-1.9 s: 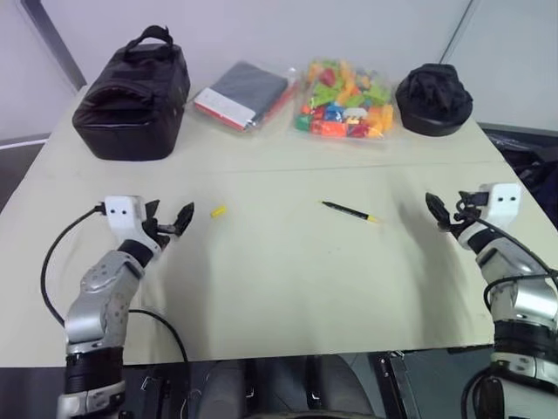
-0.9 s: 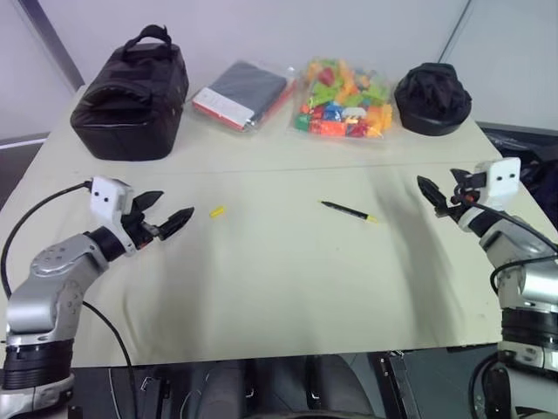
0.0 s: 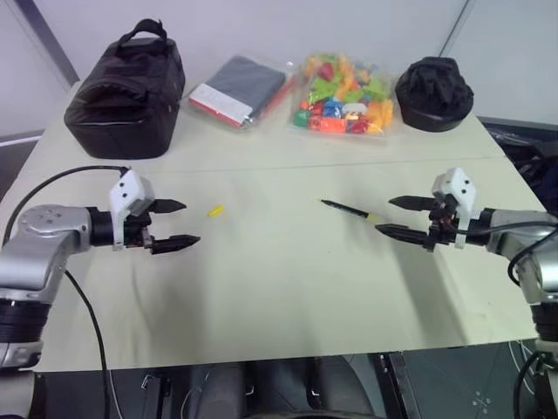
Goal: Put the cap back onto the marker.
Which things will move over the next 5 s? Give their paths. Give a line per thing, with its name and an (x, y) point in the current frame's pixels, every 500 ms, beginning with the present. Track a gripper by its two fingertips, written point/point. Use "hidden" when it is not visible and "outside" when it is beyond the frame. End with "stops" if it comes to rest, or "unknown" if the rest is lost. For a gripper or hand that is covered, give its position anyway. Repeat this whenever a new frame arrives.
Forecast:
black marker with yellow end: (349, 211) (349, 211) (349, 211) (349, 211) (349, 211) (347, 209) (349, 189) (335, 191) (324, 196) stops
left gripper: (187, 206)/(201, 238) (187, 194)/(201, 228) (210, 185)/(221, 219) (219, 183)/(228, 217) (219, 186)/(229, 221) (219, 191)/(229, 225) (196, 189)/(210, 220) (193, 196)/(209, 225) (204, 198)/(221, 223) (210, 200)/(225, 221) (219, 206)/(225, 215)
right gripper: (388, 202)/(374, 226) (382, 196)/(371, 223) (356, 196)/(347, 221) (346, 197)/(335, 219) (340, 194)/(328, 215) (335, 198)/(329, 208) (333, 183)/(331, 189) (319, 186)/(317, 193) (306, 192)/(305, 199) stops

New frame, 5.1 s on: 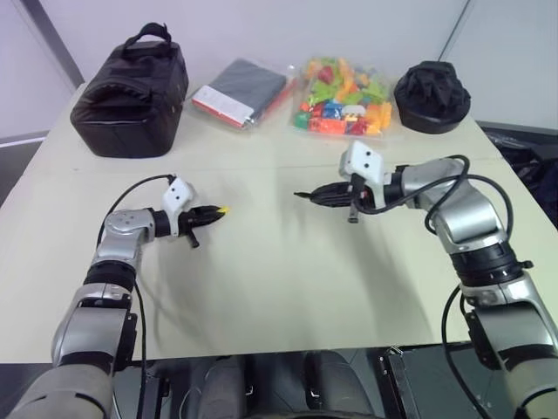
black marker with yellow end: (329, 197) (352, 188) (343, 179) (337, 182) (335, 183) stops
yellow marker cap: (221, 210) (234, 174) (278, 181) (287, 183) (286, 183) (286, 182) (285, 182) (291, 182) (294, 182) stops
left gripper: (221, 208)/(225, 213) (235, 170)/(238, 177) (280, 178)/(281, 185) (289, 180)/(290, 187) (289, 180)/(290, 186) (288, 179)/(289, 186) (288, 179)/(289, 185) (293, 178)/(294, 186) (296, 178)/(297, 185) stops
right gripper: (311, 193)/(310, 200) (335, 183)/(333, 189) (326, 175)/(324, 182) (321, 179)/(319, 185) stops

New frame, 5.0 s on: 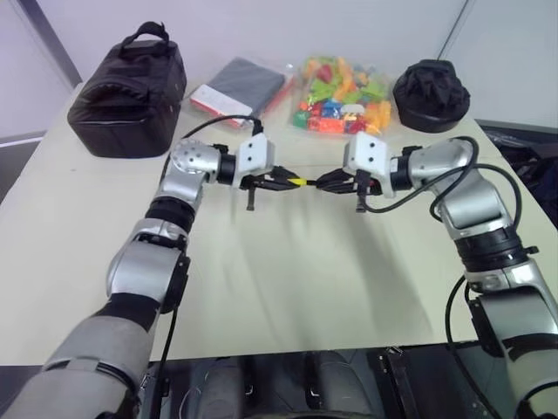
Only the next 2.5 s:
black marker with yellow end: (331, 184) (330, 190) (332, 191) (333, 192) (368, 188) (407, 186)
yellow marker cap: (297, 182) (297, 188) (299, 190) (300, 190) (339, 179) (384, 171)
left gripper: (300, 178)/(301, 186) (300, 185)/(301, 192) (302, 186)/(303, 195) (305, 186)/(303, 201) (287, 170)/(290, 206) (250, 158)/(267, 187)
right gripper: (317, 179)/(316, 187) (314, 185)/(313, 193) (315, 187)/(314, 194) (317, 188)/(316, 195) (355, 181)/(353, 188) (396, 177)/(392, 182)

